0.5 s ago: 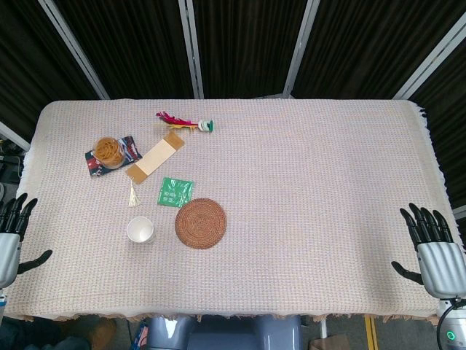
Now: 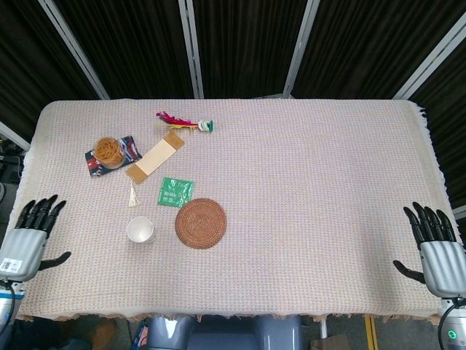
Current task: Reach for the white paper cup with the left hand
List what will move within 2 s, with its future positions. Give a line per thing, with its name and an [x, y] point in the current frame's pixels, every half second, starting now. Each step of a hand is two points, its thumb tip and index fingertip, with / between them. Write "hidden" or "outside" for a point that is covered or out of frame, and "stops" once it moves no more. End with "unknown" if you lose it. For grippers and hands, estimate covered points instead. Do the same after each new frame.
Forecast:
white paper cup: [141, 230] [141, 230] [141, 230] [141, 229] [173, 220]
left robot hand: [70, 253]/[66, 201] [136, 252]/[157, 209] [146, 244]/[162, 214] [146, 238]/[158, 214] [178, 230]/[191, 204]
right robot hand: [394, 261]/[404, 207] [395, 259]/[406, 205] [399, 257]/[414, 203] [398, 257]/[413, 203] [402, 254]/[417, 201]

